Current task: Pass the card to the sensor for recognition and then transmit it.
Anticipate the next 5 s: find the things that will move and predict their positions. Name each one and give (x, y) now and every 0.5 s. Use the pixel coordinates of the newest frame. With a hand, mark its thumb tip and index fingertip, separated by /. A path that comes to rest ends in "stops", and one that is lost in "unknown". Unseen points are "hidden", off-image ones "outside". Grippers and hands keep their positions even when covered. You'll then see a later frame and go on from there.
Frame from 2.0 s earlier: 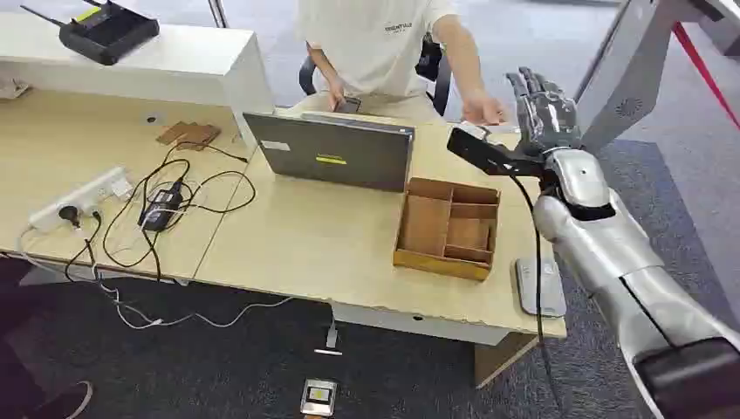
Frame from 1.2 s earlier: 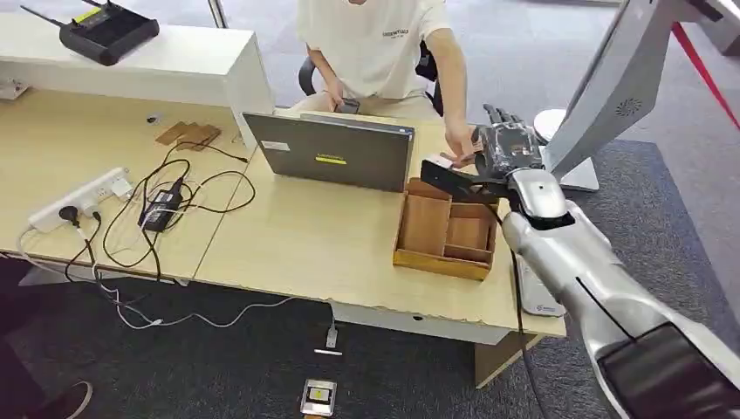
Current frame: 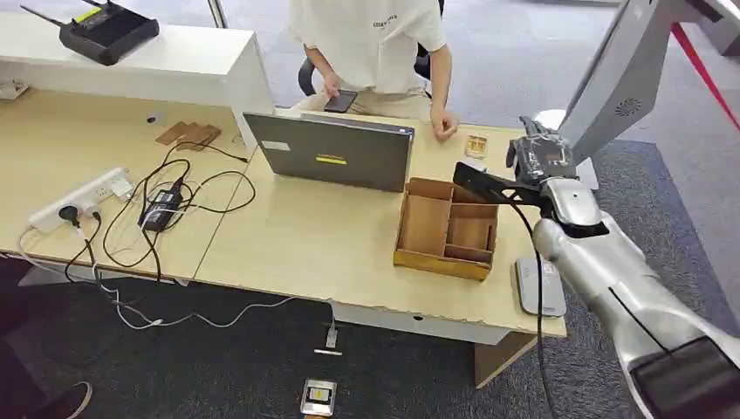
white card: hidden hidden hidden hidden hidden (540, 244) (548, 171) (506, 167) (482, 157) (453, 143) (431, 135)
black smartphone: (340, 102) (341, 102) (338, 104) hidden (319, 113) (319, 113) (319, 113) (319, 113) (319, 113) (318, 110) (320, 104)
robot hand: (510, 169)/(511, 147) (540, 211)/(545, 190) (538, 248)/(544, 227) (533, 262)/(539, 243) (530, 264)/(536, 245) (534, 249)/(541, 230) (540, 174)/(549, 156) (502, 168)/(506, 147) (483, 157)/(485, 136) (469, 154)/(470, 119) (463, 179)/(471, 121)
human hand on the left: (338, 95)/(330, 103) (338, 96)/(331, 104) (326, 101)/(320, 108) (310, 109)/(303, 115) (311, 109)/(304, 115) (310, 109)/(304, 115) (310, 109)/(304, 115) (310, 108)/(304, 115) (310, 107)/(303, 114) (310, 104)/(301, 112) (315, 98)/(305, 107)
human hand on the right: (437, 133)/(442, 139) (434, 132)/(438, 138) (432, 131)/(437, 137) (430, 131)/(436, 137) (429, 131)/(435, 137) (430, 131)/(435, 137) (430, 131)/(435, 137) (452, 133)/(453, 146) (470, 140)/(464, 156) (456, 131)/(458, 141) (433, 123)/(441, 129)

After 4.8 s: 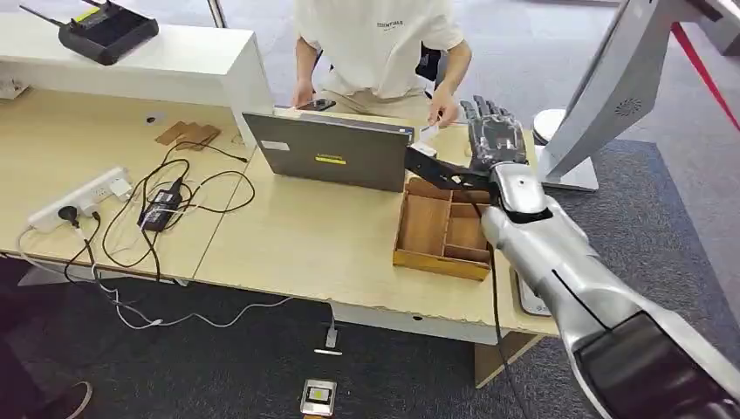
black smartphone: (316, 106) (326, 101) stops
robot hand: (465, 161)/(465, 102) (460, 206)/(481, 150) (464, 237)/(493, 177) (471, 245)/(497, 184) (469, 252)/(490, 193) (463, 265)/(476, 208) (452, 279)/(464, 217) (451, 282)/(458, 219) (451, 282)/(457, 221) (456, 284)/(465, 225) (460, 283)/(471, 225)
human hand on the left: (311, 101)/(299, 110) (320, 95)/(313, 103) (323, 91)/(318, 101) (323, 90)/(318, 101) (320, 92)/(318, 102) stops
human hand on the right: (431, 122)/(438, 127) (435, 124)/(445, 131) (426, 122)/(436, 132) (418, 117)/(430, 129) stops

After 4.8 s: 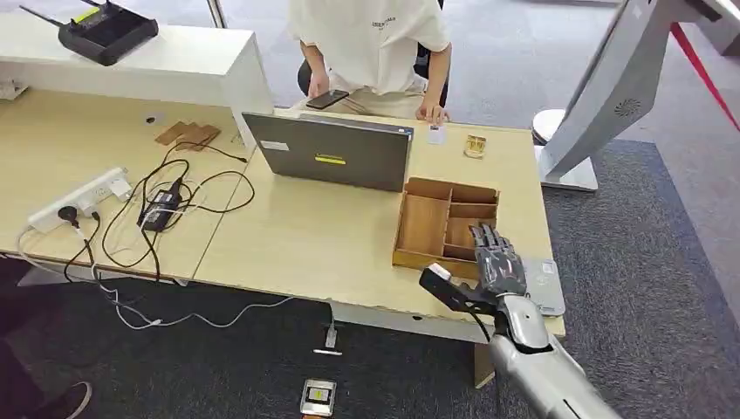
brown card: (468, 235) (468, 235) (468, 235) (468, 235) (468, 235) (468, 235) (468, 235) (468, 237) (469, 247) (481, 219) (496, 182)
robot hand: (460, 285)/(472, 227) (459, 280)/(469, 223) (458, 275)/(467, 219) (462, 275)/(472, 219) (465, 275)/(477, 219) (467, 272)/(481, 218) (466, 269)/(479, 214) (469, 263)/(473, 228) (471, 258)/(474, 239) (485, 225)/(486, 209) (502, 186)/(500, 170)
human hand on the right: (420, 117)/(435, 125) (419, 117)/(434, 124) (419, 117)/(434, 123) (419, 117)/(434, 123) (419, 117)/(435, 123) (419, 117)/(435, 124) (419, 117)/(435, 124) (419, 117)/(435, 124) (419, 117)/(435, 125) (437, 124)/(452, 136) (461, 133)/(473, 149)

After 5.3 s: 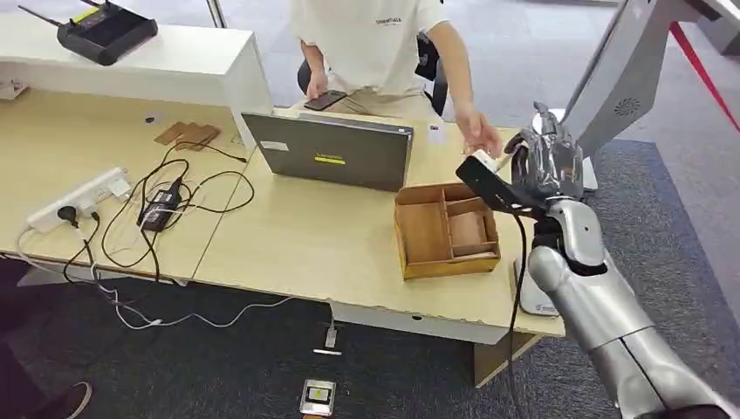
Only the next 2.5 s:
brown card: (505, 160) (484, 122) (465, 123) (443, 94) (461, 97) hidden
robot hand: (512, 162)/(509, 147) (487, 128)/(483, 113) (471, 128)/(465, 111) (466, 134)/(473, 76) (512, 149)/(527, 75) (619, 189)/(660, 118)
human hand on the right: (475, 139)/(486, 157) (481, 119)/(478, 133) (465, 118)/(459, 130) (453, 89)/(439, 101) (464, 94)/(455, 106) (458, 97)/(469, 117)

